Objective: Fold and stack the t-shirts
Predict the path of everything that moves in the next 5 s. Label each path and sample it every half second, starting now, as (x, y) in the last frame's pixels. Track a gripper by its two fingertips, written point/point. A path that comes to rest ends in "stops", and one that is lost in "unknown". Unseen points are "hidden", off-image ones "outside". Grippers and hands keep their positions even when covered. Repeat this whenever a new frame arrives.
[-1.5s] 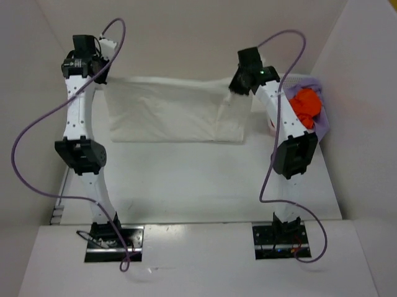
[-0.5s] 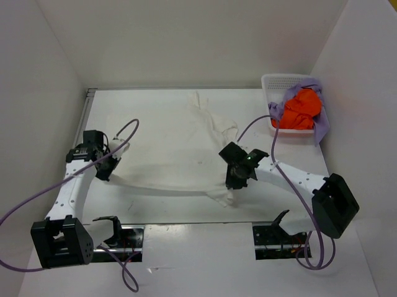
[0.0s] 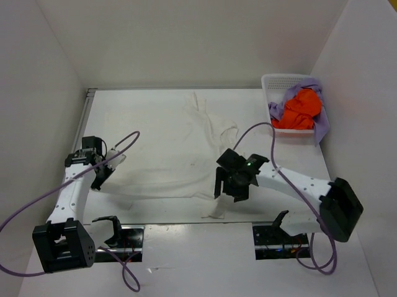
white t-shirt: (171, 152) (172, 152) (173, 152) (173, 152) (173, 152) (173, 151) (175, 140) stops
robot's left gripper: (94, 187)/(94, 187) (92, 188)/(92, 188) (95, 183)/(95, 183) (97, 181)/(97, 181) (98, 182)/(98, 182) (95, 181)/(95, 181) (101, 146)/(101, 146) (106, 147)/(106, 147) (103, 153)/(103, 153) (84, 140)/(104, 145) (97, 168)/(114, 169)
robot's right gripper: (216, 196)/(233, 199) (232, 177)/(245, 184) (251, 173)/(261, 182) (214, 197)/(232, 202) (211, 215)/(229, 217) (222, 209)/(222, 209) (217, 141)/(217, 141) (224, 130)/(224, 130) (231, 136)/(231, 136) (230, 122)/(248, 126) (239, 156)/(254, 164)

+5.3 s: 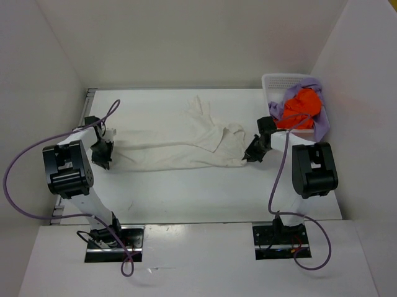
white t-shirt: (174, 139) (168, 150) (163, 161) (161, 163) (161, 163) (161, 163) (162, 163) (167, 158) (171, 153) (172, 156) (175, 161)
robot's left gripper: (107, 168)/(107, 168) (91, 181)/(91, 181) (62, 170)/(82, 175) (76, 135)/(94, 136) (91, 137)/(105, 135) (104, 139)/(105, 138) (105, 139)/(105, 139) (97, 136)/(109, 136) (107, 128)/(120, 129) (119, 122)/(121, 123) (116, 133)/(116, 133)
robot's right gripper: (245, 160)/(245, 160) (251, 171)/(257, 178) (232, 139)/(249, 148) (198, 116)/(211, 118) (198, 123)/(211, 124) (198, 127)/(211, 127) (202, 129)/(202, 129) (227, 109)/(227, 109) (222, 111)/(222, 111) (222, 113)/(222, 113) (230, 122)/(230, 122)

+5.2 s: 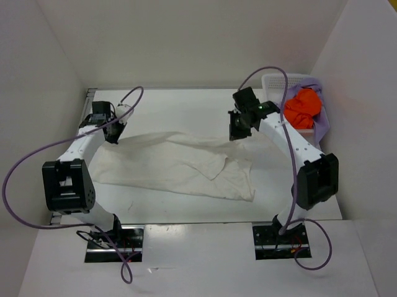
robot's left gripper: (115, 139)/(115, 139) (109, 137)/(109, 137) (112, 130)/(112, 130) (109, 146)/(109, 146) (107, 150)/(109, 151) (105, 147)/(107, 148) (103, 150)/(109, 154) (102, 155)/(109, 159) (135, 121)/(149, 133) (199, 141)/(208, 153) (202, 144)/(211, 155)
robot's right gripper: (231, 138)/(231, 138) (232, 136)/(232, 136) (236, 133)/(236, 133) (236, 159)/(236, 159) (230, 166)/(240, 168) (199, 140)/(216, 141) (203, 146)/(209, 146) (205, 154)/(205, 154) (217, 152)/(228, 155) (244, 153)/(253, 160) (235, 161)/(246, 168)

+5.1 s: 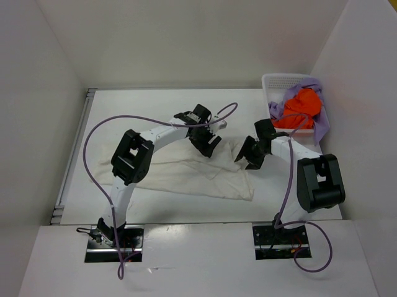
white t-shirt: (176, 169) (176, 169) (175, 169) (175, 169) (175, 170) (175, 170) (175, 170) (175, 170) (175, 170) (175, 170) (171, 162)
robot's left gripper: (202, 147)/(211, 156) (207, 153)/(208, 154) (207, 153)/(207, 153) (205, 155)/(205, 155) (203, 160)/(203, 160) (200, 164)/(200, 164) (198, 166)/(198, 166) (194, 172)/(196, 176) (177, 162)/(181, 172) (96, 136)/(111, 139) (101, 141)/(110, 142)
robot's right gripper: (235, 161)/(245, 167) (237, 165)/(241, 168) (238, 167)/(238, 167) (234, 171)/(235, 171) (235, 171)/(240, 173) (233, 166)/(236, 167) (231, 168)/(231, 168) (228, 185)/(229, 185) (218, 170)/(228, 173) (234, 179)/(250, 191) (237, 191)/(248, 200)

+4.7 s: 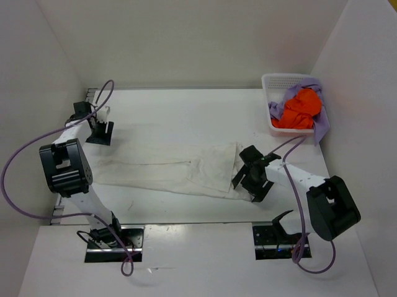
white t-shirt: (175, 170) (169, 159) (163, 148) (159, 140) (160, 139) (161, 139) (161, 139) (163, 139) (175, 144) (190, 152) (195, 157)
robot's left gripper: (95, 142)/(110, 144) (105, 143)/(107, 143) (91, 155)/(92, 155) (101, 167)/(103, 168) (101, 173)/(106, 175) (104, 158)/(113, 160) (105, 160)/(114, 161) (103, 160)/(113, 161) (107, 161)/(116, 163) (145, 157)/(152, 165) (163, 179)/(165, 190)
robot's right gripper: (236, 188)/(252, 200) (239, 194)/(239, 194) (227, 139)/(227, 139) (221, 103)/(223, 104) (228, 80)/(245, 85) (167, 155)/(187, 151) (140, 176)/(160, 172) (143, 181)/(153, 179) (186, 180)/(186, 180) (213, 200)/(216, 201) (202, 204)/(216, 205)

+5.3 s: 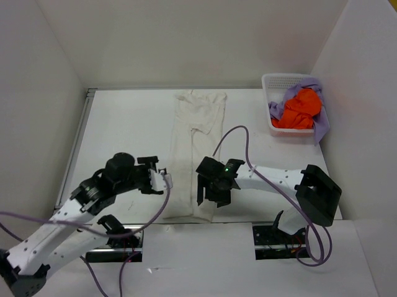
white t-shirt: (195, 157) (195, 157) (194, 157) (194, 158) (194, 158) (194, 158) (194, 158) (194, 157) (195, 142) (194, 136) (195, 135)
robot's left gripper: (160, 161)/(163, 180) (169, 192)/(158, 206) (170, 207)/(157, 213) (175, 204)/(172, 205) (171, 209)/(171, 209) (172, 212)/(164, 214) (170, 220)/(166, 221) (178, 211)/(178, 211) (180, 159)/(180, 159) (179, 141)/(179, 141) (182, 136)/(182, 137)
robot's right gripper: (199, 204)/(216, 206) (200, 207)/(217, 209) (199, 210)/(216, 211) (200, 210)/(215, 211) (212, 212)/(212, 212) (208, 210)/(220, 212) (211, 219)/(217, 219) (210, 212)/(210, 212) (210, 165)/(210, 165) (211, 145)/(211, 145) (211, 140)/(218, 142)

